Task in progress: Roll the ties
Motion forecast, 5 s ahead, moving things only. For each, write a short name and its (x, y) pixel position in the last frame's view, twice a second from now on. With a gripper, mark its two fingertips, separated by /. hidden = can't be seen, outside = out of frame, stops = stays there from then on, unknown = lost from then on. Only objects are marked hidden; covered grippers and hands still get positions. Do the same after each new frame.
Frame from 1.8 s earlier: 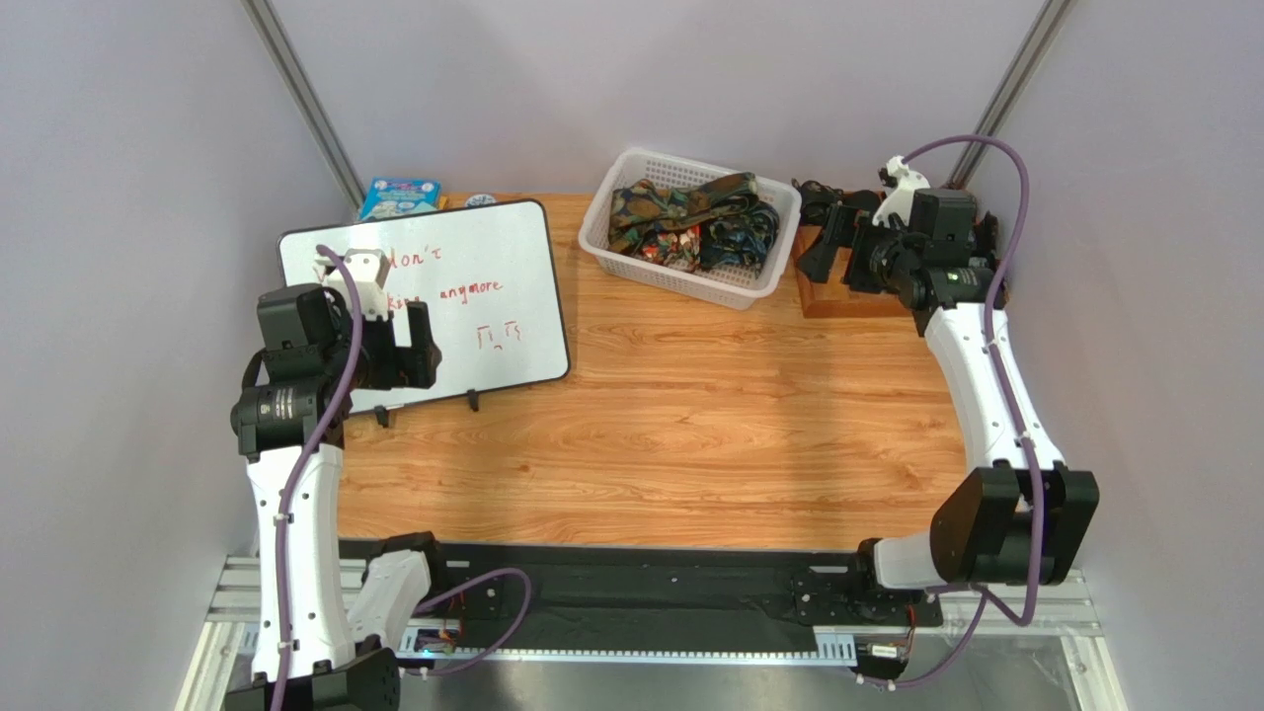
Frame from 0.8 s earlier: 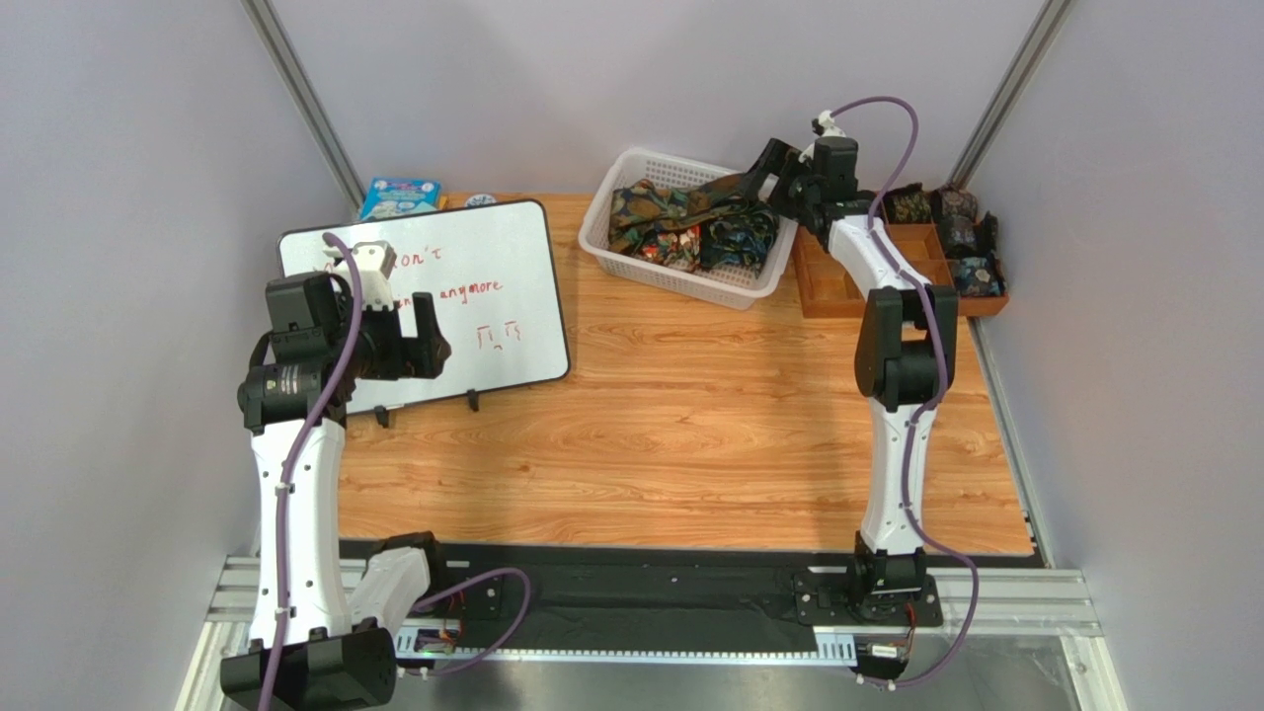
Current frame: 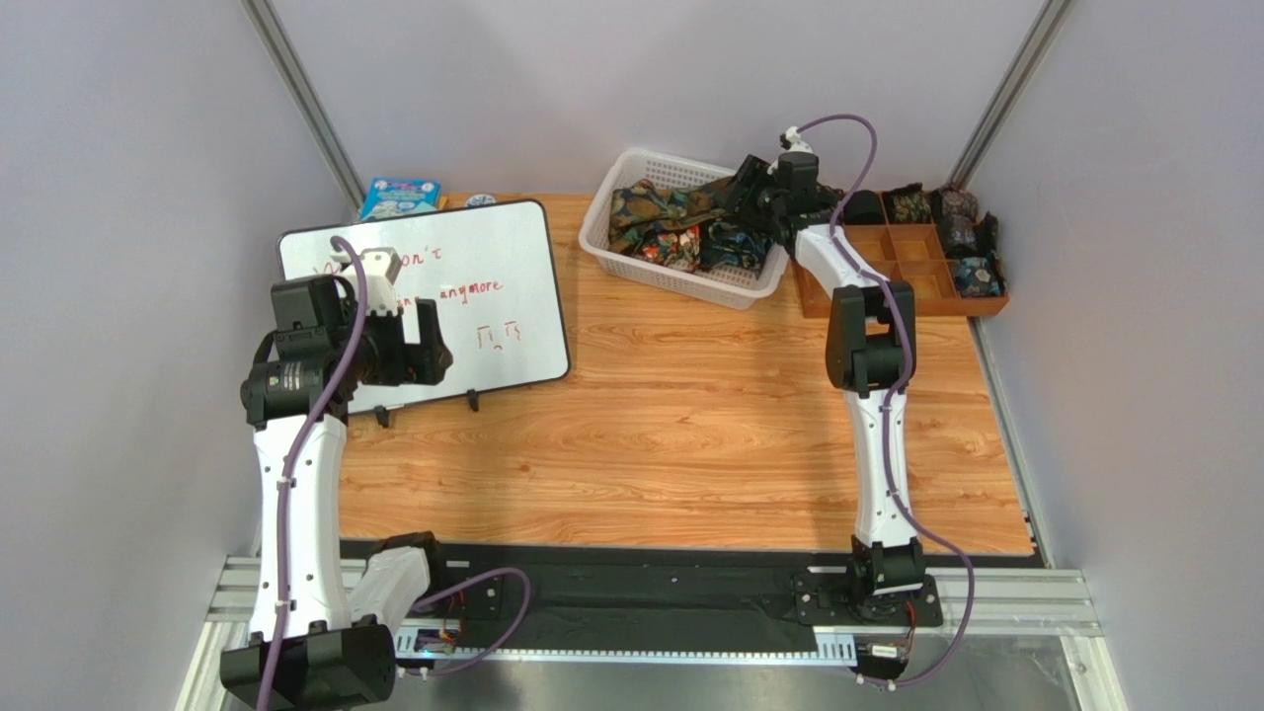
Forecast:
brown and green patterned tie: (681, 207) (683, 194) (823, 112) (832, 240) (875, 348) (803, 409) (754, 436) stops
robot's left gripper: (391, 355)/(449, 357) (389, 358)/(447, 361) (392, 350)/(451, 356) (387, 336)/(449, 349) (392, 336)/(454, 355) (401, 349)/(460, 370) (522, 361)/(549, 406) (762, 399)/(758, 444) (830, 452)/(827, 503) (807, 444)/(807, 494) (790, 476)/(790, 476)
robot's right gripper: (721, 197)/(744, 209) (738, 158)/(739, 158) (828, 45)/(828, 46) (876, 153)/(877, 153) (904, 298)/(905, 298) (722, 401)/(749, 386) (816, 389)/(853, 382) (894, 387)/(911, 400) (907, 389)/(924, 401) (905, 384)/(921, 396) (837, 396)/(851, 407)

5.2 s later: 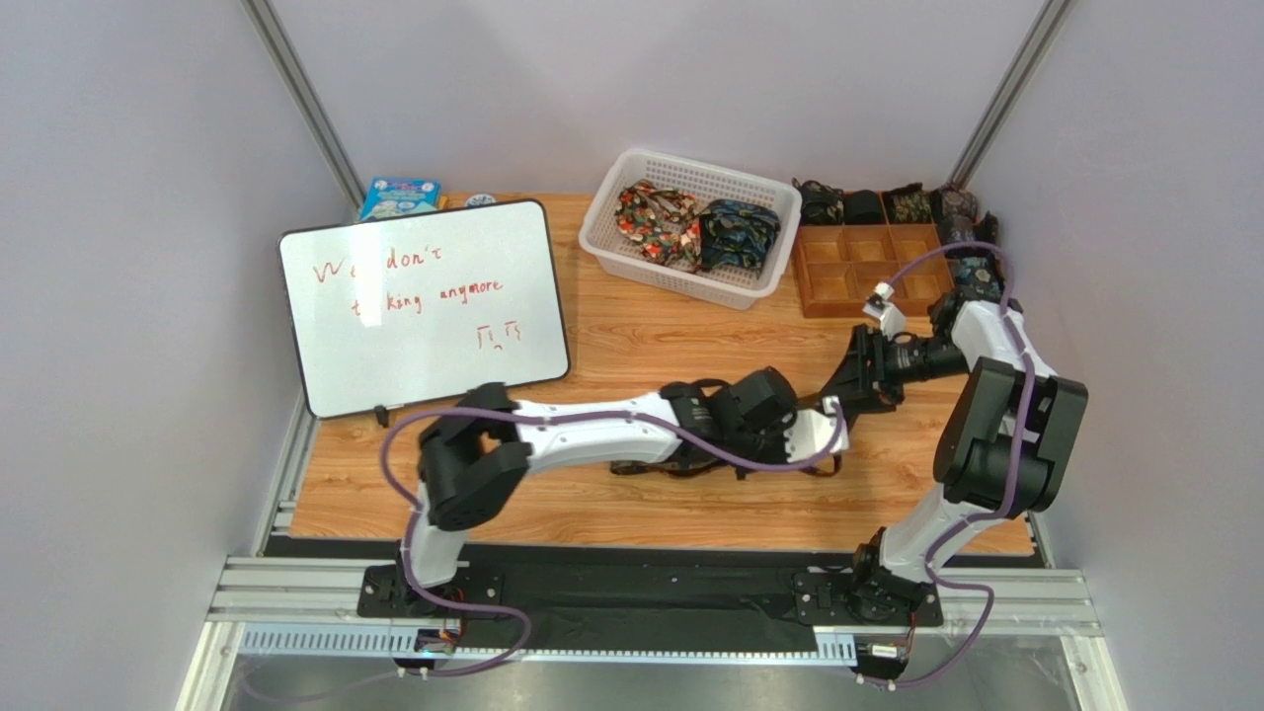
brown and green patterned tie: (739, 436) (710, 433) (704, 443) (749, 462) (751, 462) (751, 462) (751, 462) (754, 464) (754, 462) (761, 469) (762, 469)
robot's left gripper: (773, 456)/(773, 456) (629, 385)/(629, 385) (490, 373)/(539, 390) (521, 362)/(559, 402) (590, 360)/(592, 402) (596, 368)/(584, 401) (589, 372)/(578, 401) (584, 387)/(575, 407) (563, 368)/(563, 368) (515, 447)/(507, 492) (557, 431)/(551, 482)
robot's right gripper: (817, 400)/(832, 410) (779, 419)/(791, 420) (808, 430)/(815, 430) (904, 459)/(911, 459) (895, 436)/(905, 436) (869, 456)/(879, 456) (873, 464)/(883, 465) (875, 466)/(884, 467) (888, 473)/(896, 475) (889, 467)/(900, 467) (861, 460)/(874, 456)

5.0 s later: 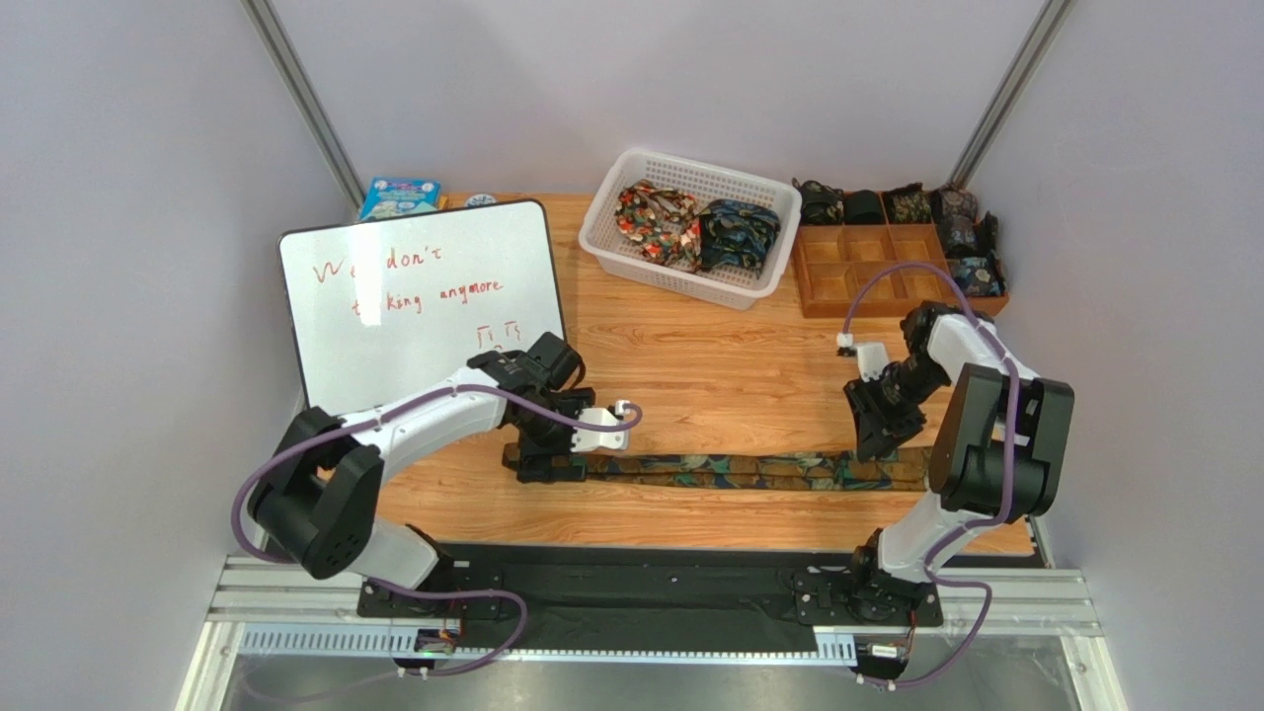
brown and green patterned tie: (762, 470) (766, 456) (774, 445) (774, 444) (778, 446) (778, 446) (788, 445) (798, 444) (799, 444) (803, 444) (811, 444)
robot's left gripper: (557, 431)/(551, 482) (570, 444)/(568, 462) (569, 431)/(568, 459) (536, 437)/(536, 446) (524, 415)/(523, 457) (515, 430)/(509, 476) (522, 427)/(516, 471) (534, 420)/(527, 462) (545, 421)/(538, 465) (548, 431)/(544, 455) (580, 421)/(576, 439)
robot's right gripper: (861, 460)/(874, 457) (869, 451)/(880, 449) (866, 411)/(885, 405) (754, 380)/(761, 377) (651, 417)/(653, 416) (586, 456)/(587, 456) (609, 457)/(609, 457) (622, 445)/(623, 445) (619, 455)/(620, 455) stops

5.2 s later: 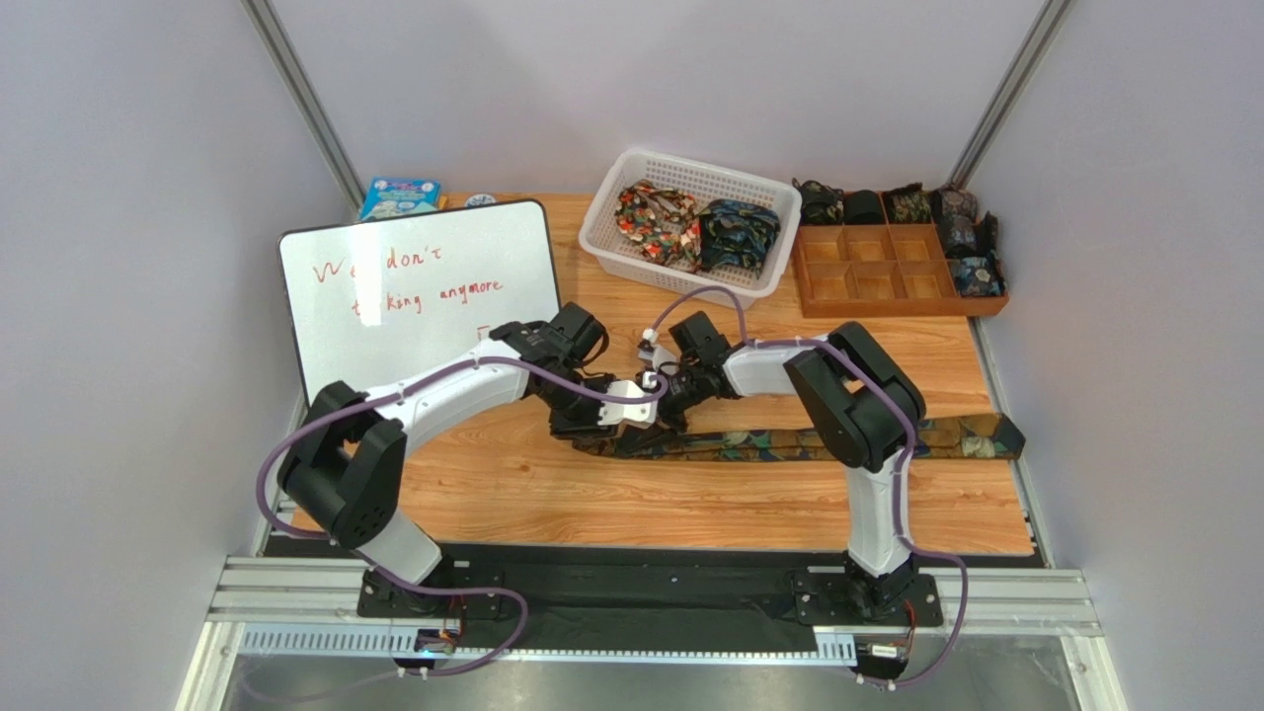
robot's left gripper: (593, 425)/(590, 443) (613, 427)/(610, 444) (624, 430)/(623, 446) (625, 426)/(623, 452) (607, 409)/(605, 449) (617, 434)/(616, 448) (622, 436)/(621, 447) (624, 438)/(623, 450) (622, 426)/(617, 468) (638, 431)/(633, 470) (635, 440)/(633, 453)
robot's right gripper: (621, 446)/(624, 447) (640, 424)/(652, 431) (627, 427)/(637, 435) (625, 438)/(625, 438) (644, 440)/(644, 440) (642, 441)/(651, 447) (642, 432)/(657, 444) (638, 429)/(653, 440) (654, 443)/(654, 443) stops

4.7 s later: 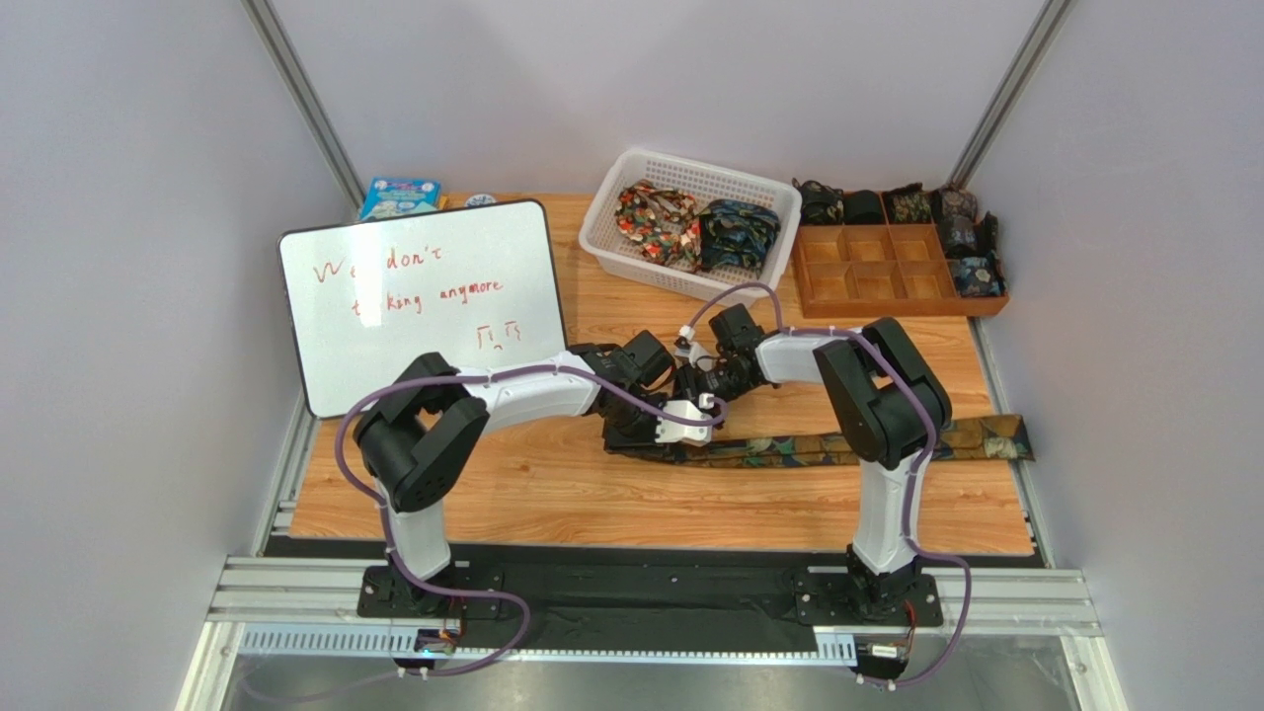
robot's left gripper: (635, 438)/(633, 456) (634, 430)/(631, 460) (627, 438)/(624, 458) (645, 427)/(643, 443) (654, 432)/(653, 448) stops
robot's right gripper: (657, 443)/(657, 443) (664, 449)/(664, 449) (663, 452)/(663, 452) (656, 444)/(656, 444) (654, 441)/(655, 442) (670, 427)/(678, 432) (668, 419)/(675, 424) (661, 432)/(668, 438) (656, 426)/(662, 433) (655, 435)/(656, 437) (664, 435)/(664, 435)

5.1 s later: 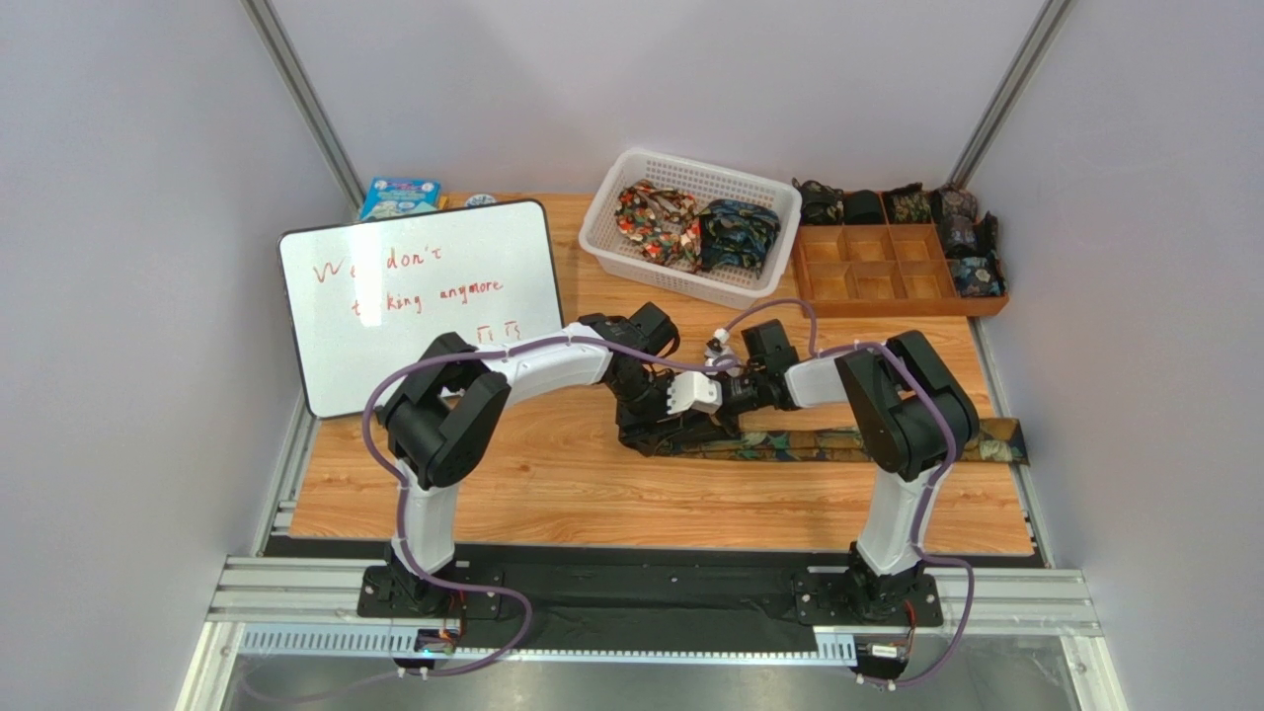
robot's left gripper: (651, 429)/(651, 455) (639, 408)/(643, 447) (651, 422)/(657, 458) (667, 443)/(668, 455) (665, 439)/(666, 447) (663, 438)/(664, 447) (653, 421)/(657, 453) (671, 419)/(674, 459) (682, 441)/(682, 447) (667, 412)/(668, 419) (659, 417)/(660, 423)
robot's right gripper: (668, 437)/(668, 437) (678, 445)/(678, 445) (680, 445)/(680, 445) (678, 444)/(678, 444) (676, 419)/(685, 425) (669, 435)/(670, 436) (689, 442)/(689, 442) (693, 445)/(693, 445) (695, 435)/(698, 438) (743, 423)/(748, 426) (744, 429)/(748, 431)

